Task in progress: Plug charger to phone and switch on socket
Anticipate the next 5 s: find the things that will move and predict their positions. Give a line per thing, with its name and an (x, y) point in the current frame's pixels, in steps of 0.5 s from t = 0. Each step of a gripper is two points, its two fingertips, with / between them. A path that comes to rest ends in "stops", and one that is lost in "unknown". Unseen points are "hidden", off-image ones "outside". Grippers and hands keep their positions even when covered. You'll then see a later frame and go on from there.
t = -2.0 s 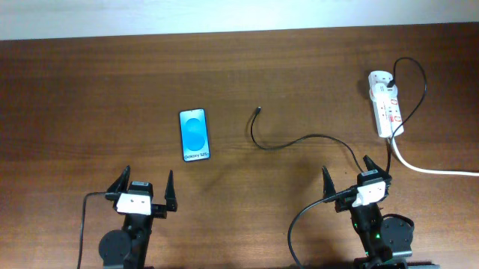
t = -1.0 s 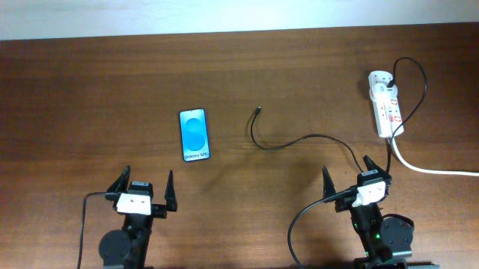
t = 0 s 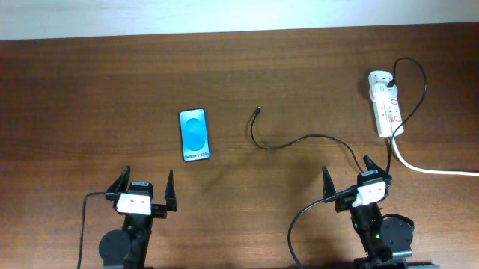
robot's left gripper: (129, 169)/(169, 172) (129, 169)/(169, 172) (129, 169)/(169, 172) (127, 169)/(167, 171) (122, 168)/(164, 169) (120, 150)/(161, 152) (163, 91)/(198, 96) (173, 118)/(205, 109) (176, 137)/(207, 129) (178, 138)/(209, 132) (182, 134)/(206, 130)

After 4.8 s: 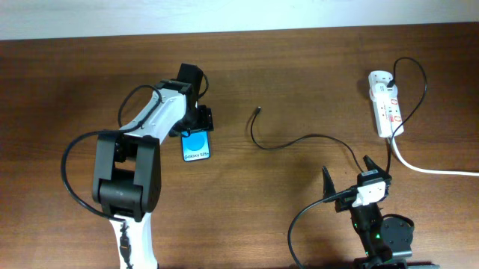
blue-screen smartphone: (195, 134) (197, 120) (205, 112) (219, 106) (229, 100) (233, 100) (231, 117) (250, 129) (256, 134) (262, 139) (289, 113)
robot's left gripper: (182, 133)/(206, 130) (181, 116)/(207, 112) (189, 113)/(210, 99) (210, 119)/(222, 95) (235, 109)/(241, 80) (232, 111)/(238, 83) (222, 130)/(235, 106) (239, 138)/(251, 115) (244, 141)/(258, 117) (245, 138)/(262, 113) (253, 89)/(265, 63)
robot's right gripper: (325, 168)/(364, 157) (325, 168)/(364, 157) (325, 168)/(364, 157) (325, 168)/(364, 157) (326, 165)/(359, 160) (308, 175)/(328, 175) (291, 132)/(310, 138) (258, 132)/(270, 137) (261, 131)/(263, 132) (264, 135)/(265, 136) (304, 117)/(304, 117)

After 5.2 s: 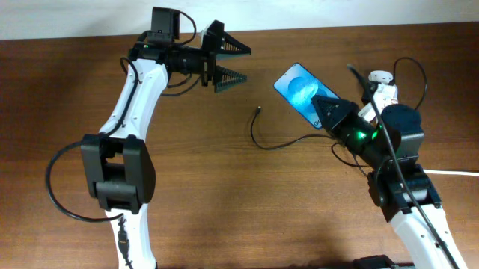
blue-screen smartphone: (305, 95) (273, 69) (252, 58) (252, 54) (248, 52) (230, 56) (207, 52) (201, 53) stops
robot's left gripper: (246, 77)/(250, 51) (246, 77)/(251, 51) (247, 57)/(251, 35) (252, 46)/(252, 43) (252, 44)/(252, 44) (230, 50)/(230, 50) (199, 46)/(199, 46) stops
robot's right gripper: (315, 99)/(316, 100) (276, 73)/(276, 73) (258, 63)/(258, 64) (258, 58)/(258, 58) (254, 58)/(254, 64) (290, 74)/(298, 93) (289, 119)/(300, 126) (267, 94)/(279, 101) (251, 111)/(259, 116) (255, 114)/(255, 114) (272, 91)/(273, 91)

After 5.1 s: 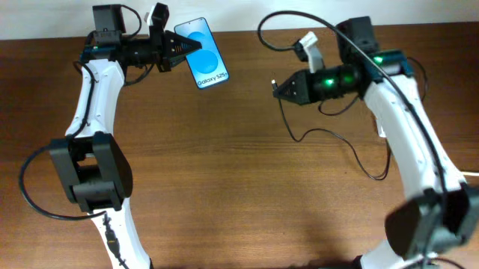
blue-screen smartphone: (201, 53) (222, 64) (225, 64) (229, 64) (233, 64) stops
black charger cable: (350, 142) (350, 149) (345, 150) (340, 151) (335, 152) stops
robot's left gripper: (200, 46)/(200, 46) (220, 57)/(220, 57) (231, 57)/(231, 57) (229, 55)/(229, 55) (232, 56)/(232, 56) stops
robot's right gripper: (276, 94)/(276, 94) (283, 124)/(284, 123) (249, 118)/(249, 118) (244, 118)/(244, 118) (243, 113)/(243, 113) stops

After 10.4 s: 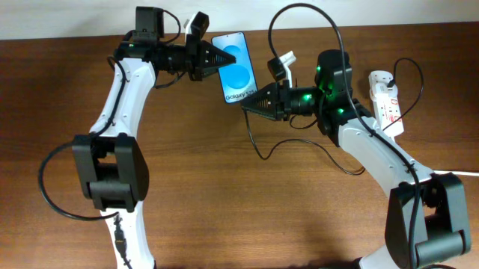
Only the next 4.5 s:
blue-screen smartphone: (234, 67) (229, 88) (220, 110) (226, 127) stops
black charger cable: (332, 153) (326, 155) stops
robot's left gripper: (234, 60)/(234, 60) (233, 72)/(233, 72) (222, 110)/(223, 110) (225, 122)/(231, 119) (212, 123)/(224, 121) (190, 116)/(206, 114) (139, 70)/(173, 64) stops
robot's right gripper: (243, 105)/(244, 107) (244, 108)/(252, 119) (260, 114)/(276, 129) (262, 117)/(280, 131) (263, 118)/(281, 132) (267, 132)/(289, 145) (307, 130)/(336, 141) (355, 152)/(388, 170) (430, 91)/(465, 118) (475, 85)/outside

